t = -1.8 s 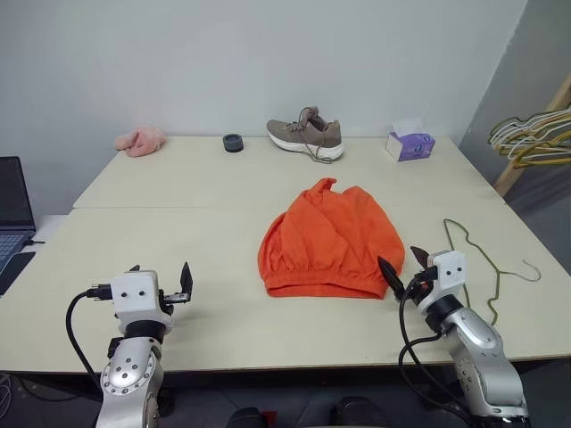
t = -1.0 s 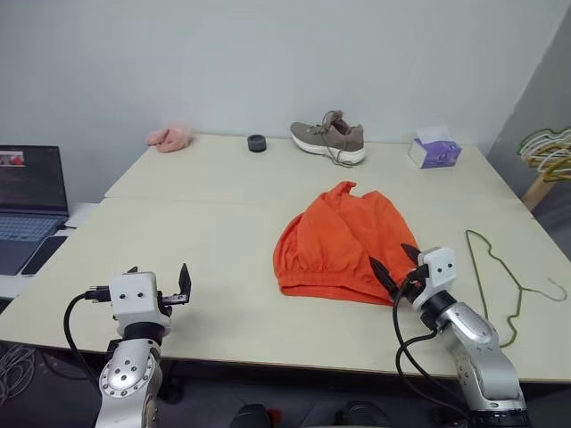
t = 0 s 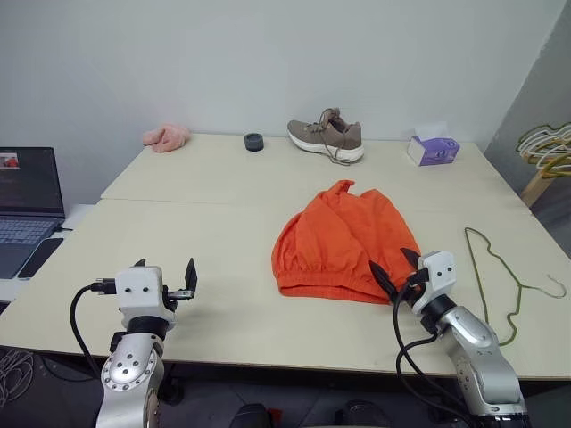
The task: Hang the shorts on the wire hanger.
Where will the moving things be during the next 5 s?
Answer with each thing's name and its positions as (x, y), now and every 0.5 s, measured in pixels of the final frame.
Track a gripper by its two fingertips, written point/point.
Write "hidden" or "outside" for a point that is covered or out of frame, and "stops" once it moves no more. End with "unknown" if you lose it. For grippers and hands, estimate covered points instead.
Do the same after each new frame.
orange shorts: (344, 246) (344, 246) (338, 245) (330, 244) (319, 244) (314, 243) (327, 236) (341, 232) (335, 231) (332, 231) (332, 222)
green wire hanger: (504, 284) (503, 283) (495, 278) (483, 270) (467, 263) (460, 260) (459, 259) (461, 257) (452, 254) stops
left gripper: (145, 259)/(192, 258) (148, 256)/(195, 255) (153, 248)/(200, 250) (180, 254)/(221, 264) (210, 273)/(239, 299) (219, 276)/(241, 308) (224, 269)/(244, 302) (236, 260)/(256, 293) (208, 268)/(229, 298) (200, 269)/(221, 299) (205, 251)/(228, 281)
right gripper: (369, 260)/(401, 248) (369, 261)/(400, 249) (368, 264)/(399, 252) (370, 279)/(398, 263) (359, 296)/(383, 280) (354, 288)/(367, 279) (385, 248)/(387, 243) (404, 247)/(409, 225) (351, 292)/(351, 255) (323, 302)/(322, 271) (322, 273)/(322, 260)

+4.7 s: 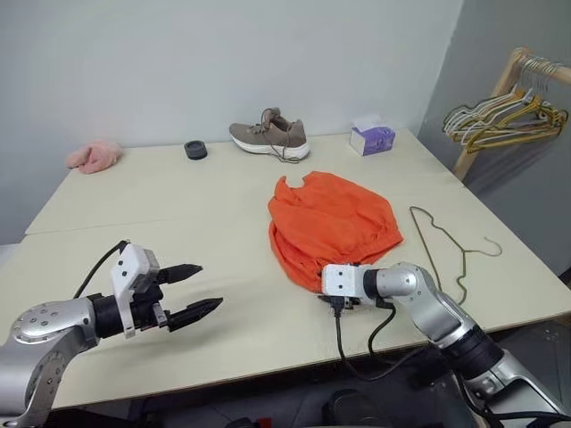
orange shorts: (332, 231) (332, 216) (320, 216) (309, 222) (298, 227) (283, 267) (291, 177) (243, 138) (260, 259) (281, 301) (282, 312)
green wire hanger: (447, 252) (450, 252) (440, 250) (428, 248) (418, 246) (438, 245) (443, 246) (438, 243) (449, 249) (447, 250) (442, 248)
left gripper: (203, 267)/(223, 299) (206, 241)/(231, 269) (221, 237)/(240, 258) (237, 247)/(247, 259) (241, 259)/(243, 264) (198, 293)/(202, 302) (222, 126)/(223, 130) (185, 143)/(186, 148) (192, 341)/(193, 347) (198, 386)/(199, 391) (194, 415)/(193, 426)
right gripper: (319, 297)/(319, 274) (325, 257)/(325, 251) (331, 240)/(331, 235) (330, 241)/(331, 235) (334, 243)/(335, 235) (360, 288)/(357, 280) (328, 127)/(328, 121) (307, 134)/(307, 128) (335, 285)/(332, 279) (377, 330)/(373, 325) (385, 340)/(375, 328)

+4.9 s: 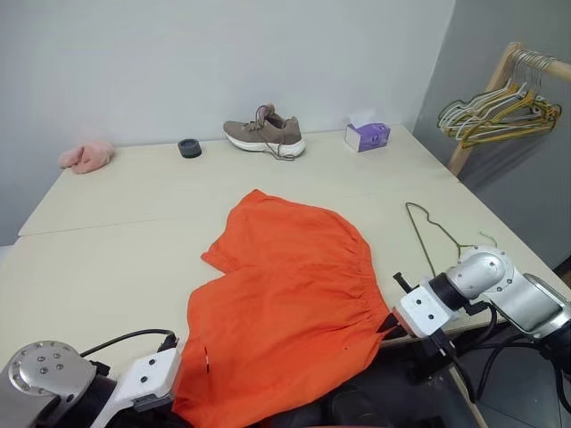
green wire hanger: (443, 248) (441, 247) (439, 248) (426, 243) (425, 243) (419, 243) (373, 221) (300, 205) (282, 221) (281, 226) (286, 242)
left gripper: (190, 423)/(192, 426) (211, 383)/(198, 425) (252, 253)/(264, 300) (279, 241)/(286, 289) (281, 242)/(287, 290) (268, 237)/(277, 281) (226, 204)/(247, 233) (226, 212)/(245, 237) (250, 246)/(258, 265) (253, 262)/(254, 266) (251, 270)/(252, 274)
right gripper: (381, 338)/(377, 332) (399, 348)/(368, 312) (375, 251)/(394, 221) (414, 251)/(439, 239) (423, 258)/(437, 252) (421, 248)/(424, 244) (388, 212)/(391, 208) (326, 194)/(327, 189) (307, 204)/(307, 199) (303, 229)/(307, 203) (317, 251)/(320, 234)

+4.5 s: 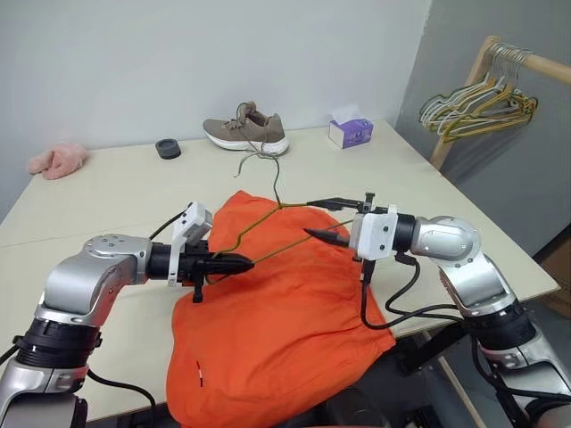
orange shorts: (273, 313) (272, 314) (271, 314) (270, 315) (270, 315) (266, 317) (261, 317) stops
green wire hanger: (281, 226) (286, 242) (291, 258) (294, 264) (339, 252) (418, 270) (404, 264) (413, 278) (427, 296) (435, 312) (431, 315)
left gripper: (253, 262)/(254, 266) (251, 270)/(252, 274) (249, 278)/(250, 282) (252, 263)/(255, 284) (227, 243)/(239, 276) (231, 251)/(244, 284) (232, 249)/(244, 282) (236, 252)/(246, 286) (241, 255)/(249, 292) (244, 258)/(251, 297) (246, 260)/(252, 300)
right gripper: (303, 229)/(307, 203) (317, 251)/(320, 234) (332, 273)/(334, 264) (342, 289)/(344, 284) (379, 295)/(381, 291) (443, 330)/(445, 325) (426, 327)/(427, 322) (432, 343)/(433, 338) (444, 363)/(445, 358) (451, 382)/(451, 377) (445, 386)/(446, 382)

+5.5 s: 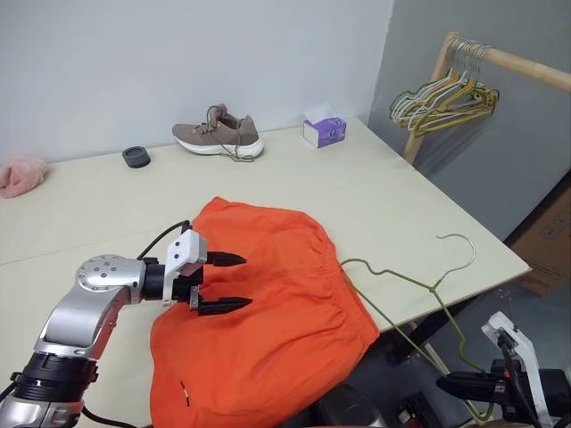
orange shorts: (256, 318) (248, 320) (252, 317) (257, 313) (259, 308) (254, 311) (250, 312) (244, 317) (243, 323) (239, 322) (238, 322)
green wire hanger: (421, 311) (379, 324) (370, 296) (360, 269) (348, 233) (324, 237) (309, 242) (296, 246) (301, 262) (293, 266) (291, 267)
left gripper: (247, 261)/(252, 300) (239, 255)/(249, 291) (230, 236)/(244, 269) (221, 217)/(240, 247) (213, 202)/(237, 229) (223, 195)/(240, 230) (246, 209)/(250, 250) (255, 227)/(250, 260) (238, 260)/(236, 271) (227, 263)/(226, 269) (228, 262)/(227, 268)
right gripper: (436, 384)/(437, 380) (406, 400)/(408, 395) (394, 364)/(396, 360) (383, 328)/(385, 324) (370, 286)/(371, 283) (365, 272)/(367, 268) (359, 262)/(360, 257) (349, 260)/(350, 255) (361, 270)/(359, 261) (390, 298)/(393, 264) (371, 285)/(379, 247)

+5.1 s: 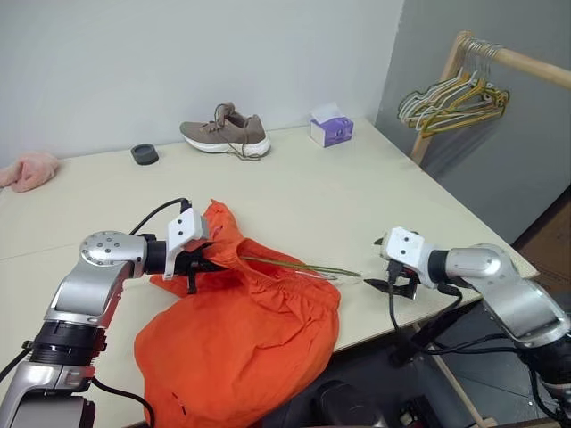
orange shorts: (238, 322) (238, 322) (236, 320) (233, 318) (231, 320) (230, 323) (231, 324) (232, 324) (231, 322) (236, 318) (251, 315)
green wire hanger: (291, 267) (291, 268) (294, 247) (292, 234) (283, 243) (280, 261) (277, 264) (280, 263) (277, 252) (271, 230) (268, 225)
left gripper: (228, 262)/(227, 268) (230, 265)/(229, 270) (229, 257)/(228, 262) (225, 236)/(228, 251) (216, 223)/(223, 258) (226, 247)/(227, 286) (233, 259)/(233, 287) (239, 275)/(238, 283) (238, 273)/(238, 276) (233, 259)/(232, 263) (228, 262)/(227, 266)
right gripper: (364, 280)/(374, 243) (343, 284)/(350, 259) (337, 271)/(340, 260) (334, 261)/(335, 256) (331, 257)/(332, 253) (330, 265)/(330, 261) (330, 268)/(329, 262) (336, 277)/(334, 259) (350, 290)/(352, 257) (318, 303)/(330, 278) (328, 278)/(335, 265)

